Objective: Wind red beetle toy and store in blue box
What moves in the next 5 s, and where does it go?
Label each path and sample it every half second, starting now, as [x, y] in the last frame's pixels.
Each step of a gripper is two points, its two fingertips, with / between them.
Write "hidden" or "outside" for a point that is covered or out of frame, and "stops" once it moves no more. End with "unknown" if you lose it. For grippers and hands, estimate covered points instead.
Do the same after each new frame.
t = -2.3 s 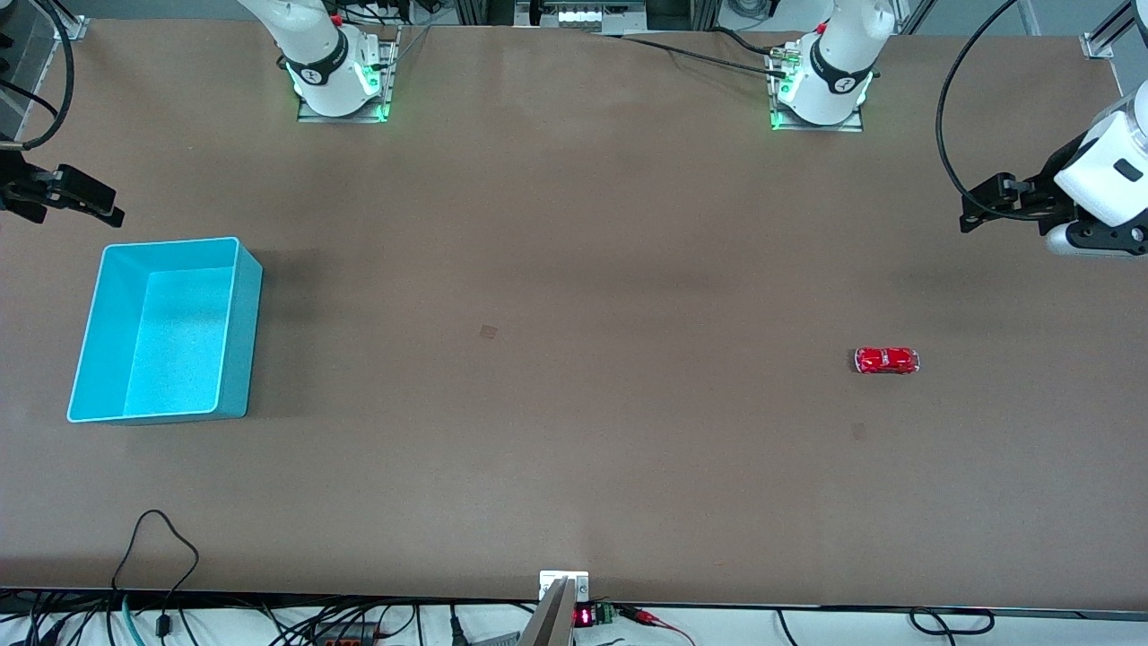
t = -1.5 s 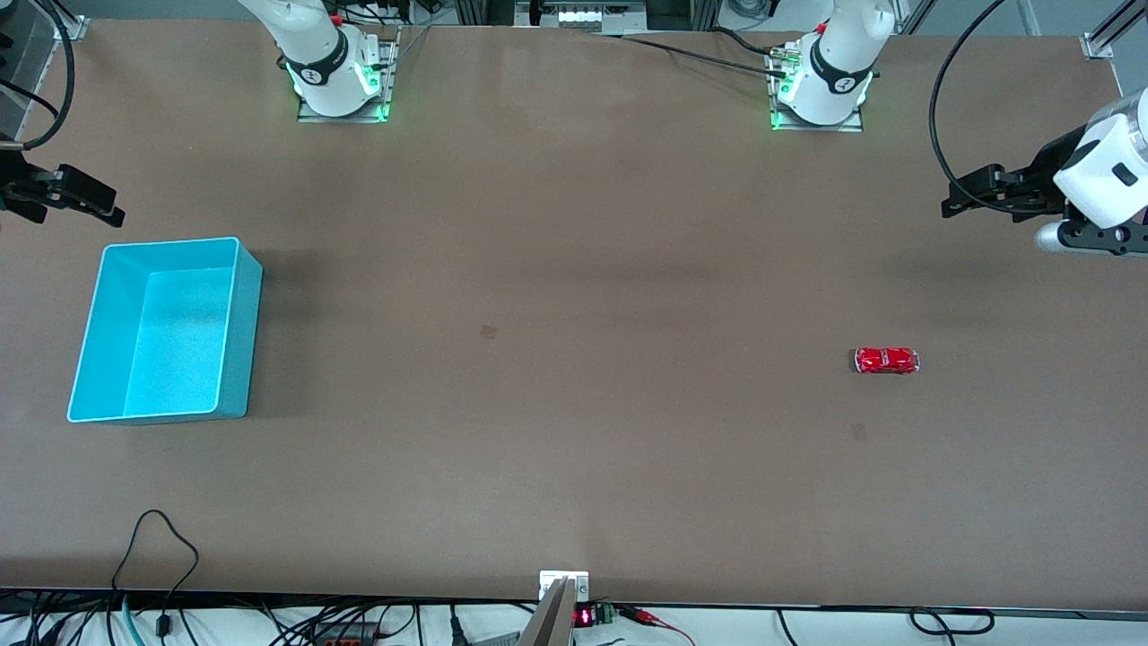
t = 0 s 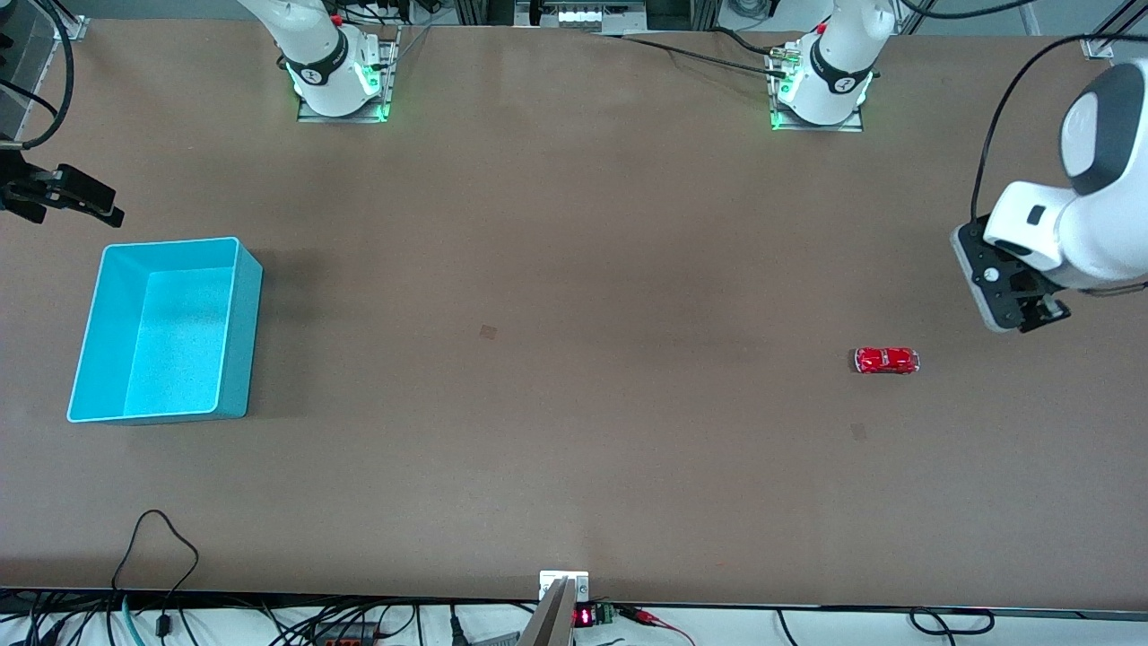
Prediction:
red beetle toy car: [886, 361] [886, 361] [886, 361] [886, 361] [886, 361] [886, 361] [897, 361] [928, 361] [951, 362] [966, 362] [975, 362]
robot's left gripper: [972, 252]/[998, 311] [957, 303]/[960, 360] [939, 317]/[942, 368] [904, 337]/[907, 374] [892, 342]/[893, 374] [888, 349]/[889, 369] [897, 349]/[898, 369] [934, 349]/[934, 370] [961, 350]/[962, 371] [971, 352]/[973, 372] [981, 352]/[983, 373]

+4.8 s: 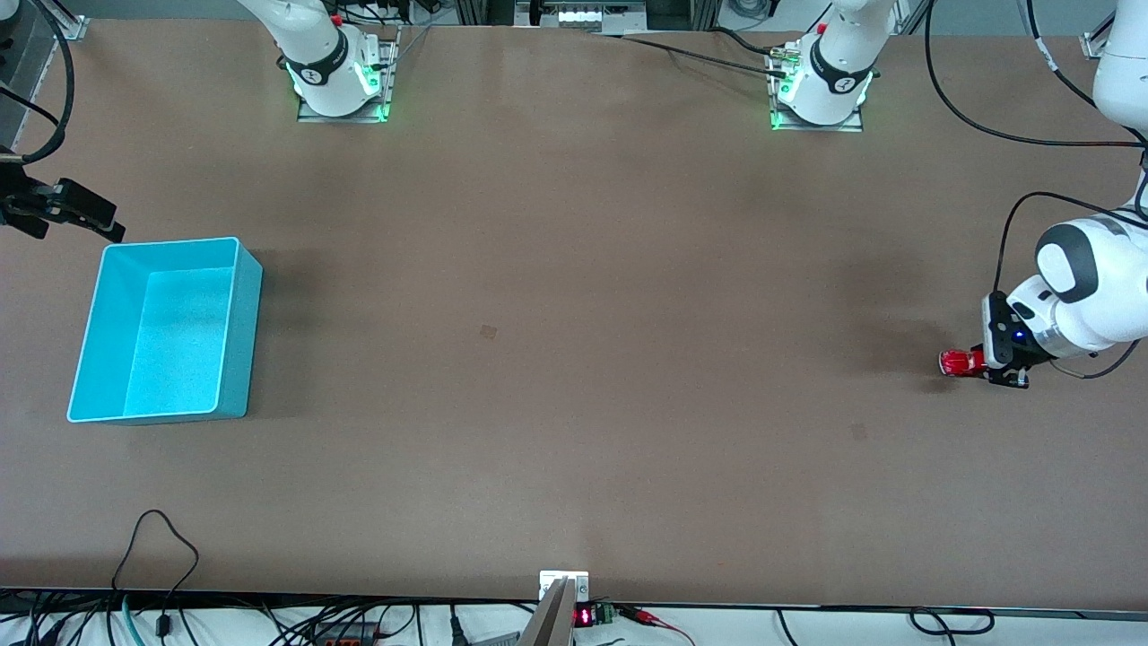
red beetle toy car: [970, 362] [981, 362] [966, 364] [840, 359] [598, 346] [375, 334] [294, 328] stops
robot's left gripper: [975, 352]/[977, 372] [987, 352]/[989, 373] [984, 346]/[987, 376] [1000, 322]/[1005, 369] [1015, 287]/[1029, 336] [1038, 244]/[1066, 291] [1039, 222]/[1078, 262] [1014, 210]/[1070, 245] [961, 215]/[1020, 243] [957, 229]/[1026, 232] [956, 237]/[1025, 239]
robot's right gripper: [48, 233]/[118, 236] [48, 233]/[118, 237] [52, 235]/[121, 238] [52, 235]/[121, 239] [53, 235]/[122, 239] [56, 237]/[125, 241] [63, 242]/[131, 245] [70, 247]/[137, 249] [114, 273]/[178, 272] [170, 323]/[228, 315] [211, 343]/[261, 317]

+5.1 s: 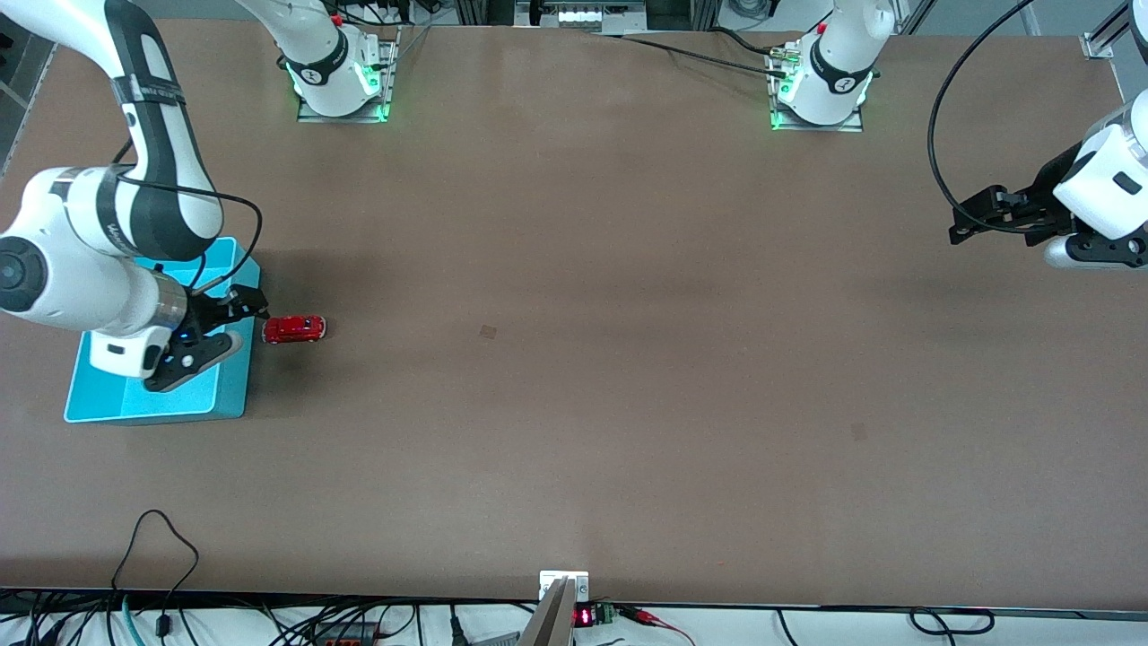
red beetle toy car: [294, 328] [294, 328] [294, 328] [294, 328] [294, 328] [294, 328] [293, 330] [286, 341] [232, 368] [204, 355] [176, 341]
robot's right gripper: [217, 343]/[264, 313] [251, 345]/[275, 299] [278, 344]/[288, 298] [283, 352]/[290, 306] [290, 349]/[294, 303] [295, 351]/[299, 306] [300, 343]/[302, 319] [293, 354]/[297, 329] [220, 388]/[240, 363] [140, 376]/[170, 365] [150, 348]/[175, 347]

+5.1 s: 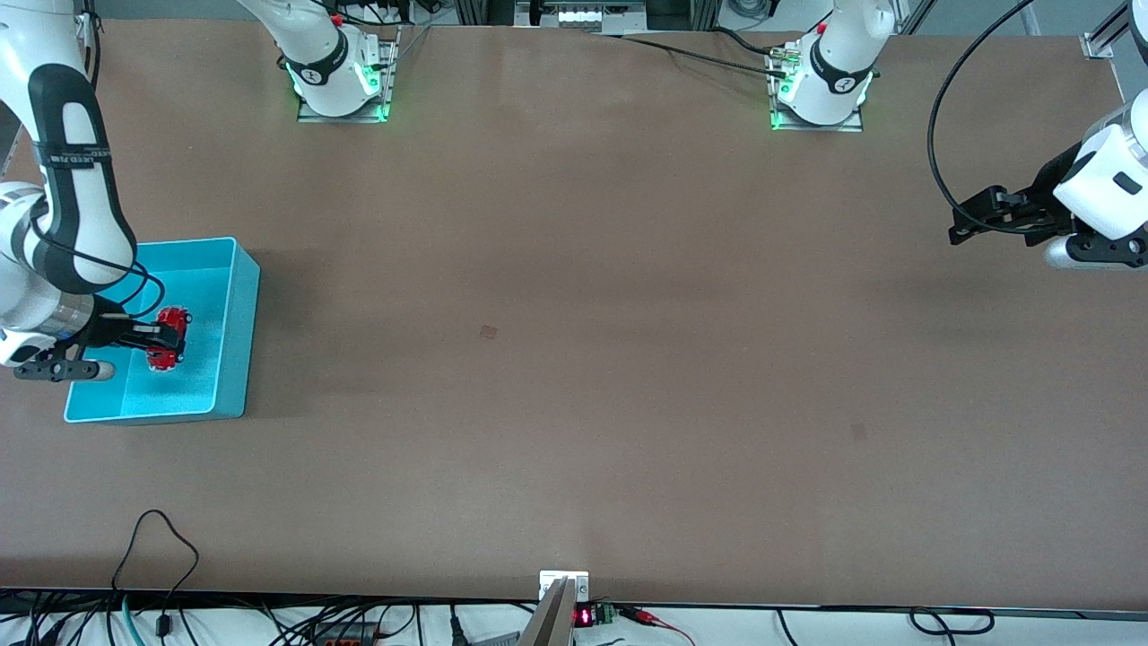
red beetle toy car: [169, 337] [181, 339] [193, 341] stops
robot's right gripper: [157, 347]/[181, 347] [175, 344]/[199, 343] [184, 350]/[207, 349] [178, 351]/[209, 349] [132, 343]/[180, 339] [96, 323]/[148, 314] [121, 303]/[176, 304] [72, 253]/[133, 259] [39, 252]/[107, 257] [59, 250]/[126, 254] [54, 229]/[122, 231]

